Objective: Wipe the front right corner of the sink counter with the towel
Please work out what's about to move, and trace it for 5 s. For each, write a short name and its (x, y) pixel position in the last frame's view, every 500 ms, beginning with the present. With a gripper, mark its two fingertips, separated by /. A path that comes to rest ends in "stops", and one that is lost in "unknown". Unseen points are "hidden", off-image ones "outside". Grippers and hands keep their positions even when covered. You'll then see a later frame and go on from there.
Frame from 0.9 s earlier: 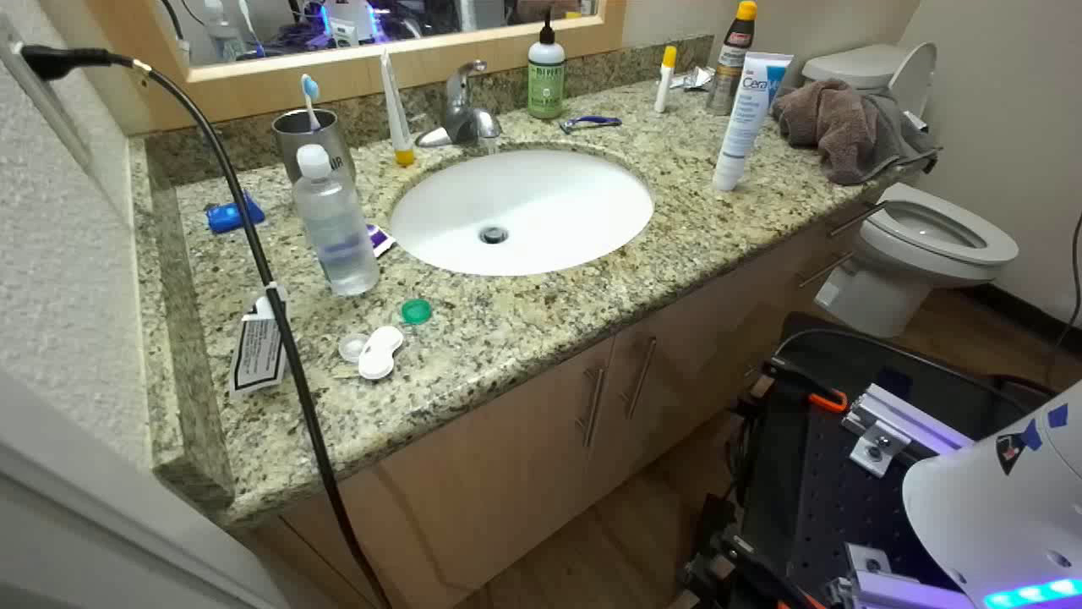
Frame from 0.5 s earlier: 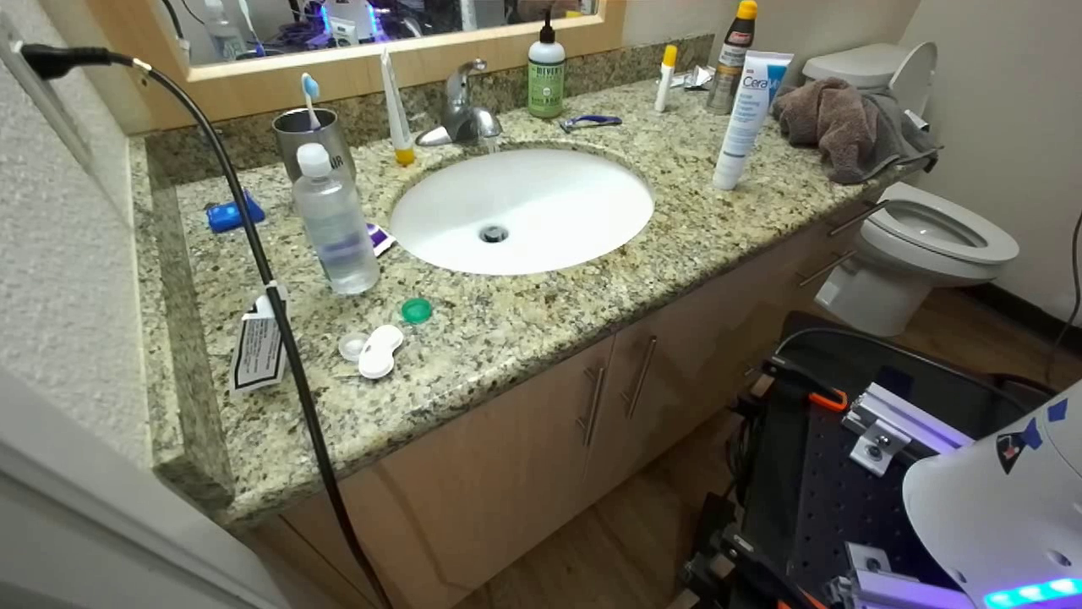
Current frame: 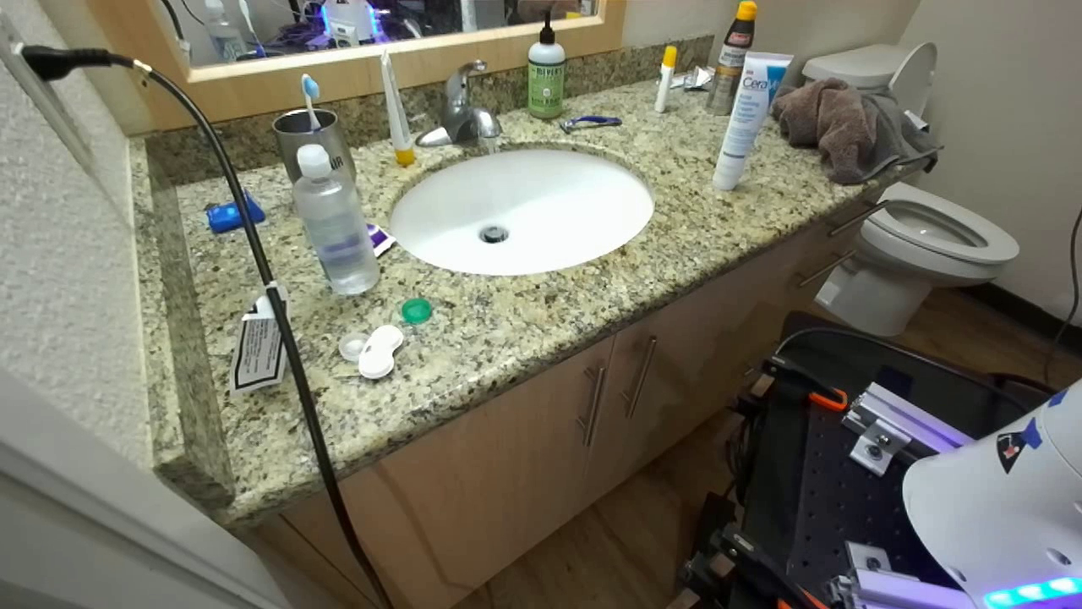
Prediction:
gripper: outside outside outside outside (962, 12)/outside (928, 36)/(858, 26) (896, 89)/(834, 83) (902, 94)/(839, 88) (865, 119)/(809, 108) (866, 126)/(811, 116) (841, 160)/(805, 151)

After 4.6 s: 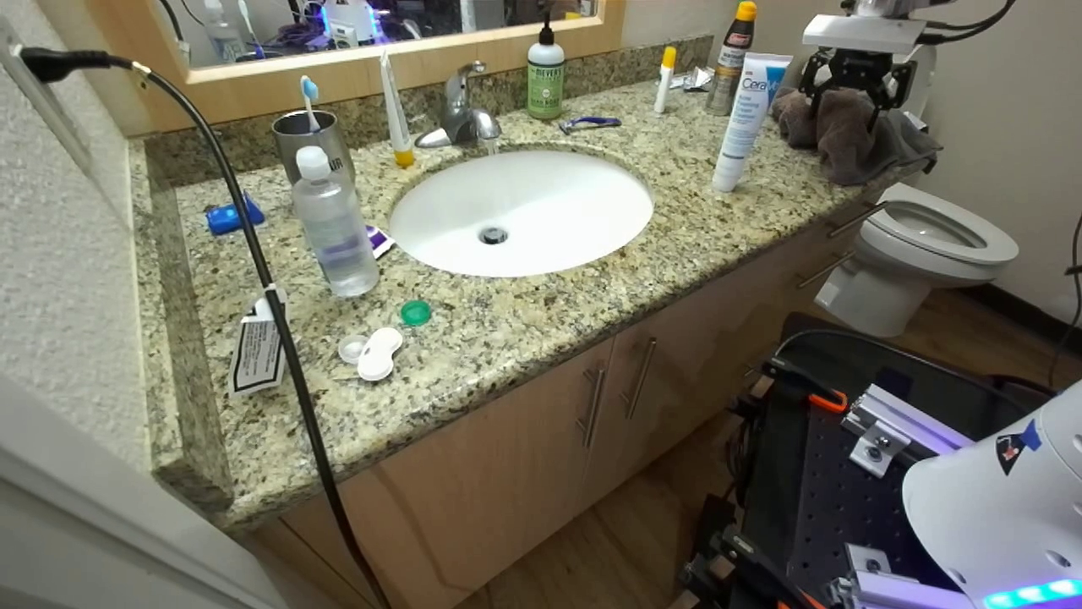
gray-brown towel: (852, 132) (835, 130) (817, 128) (808, 128) (829, 131) (833, 135) (827, 139) (829, 140) (840, 137) (842, 136) (822, 144)
gripper: (867, 130)/(813, 120) (830, 162)/(799, 153) (764, 136)/(758, 132) (739, 119)/(734, 115) (777, 153)/(771, 150) (790, 156)/(785, 153) (756, 142)/(749, 140) (759, 137)/(753, 134) (791, 159)/(785, 156) (793, 156)/(788, 153) (754, 148)/(748, 145)

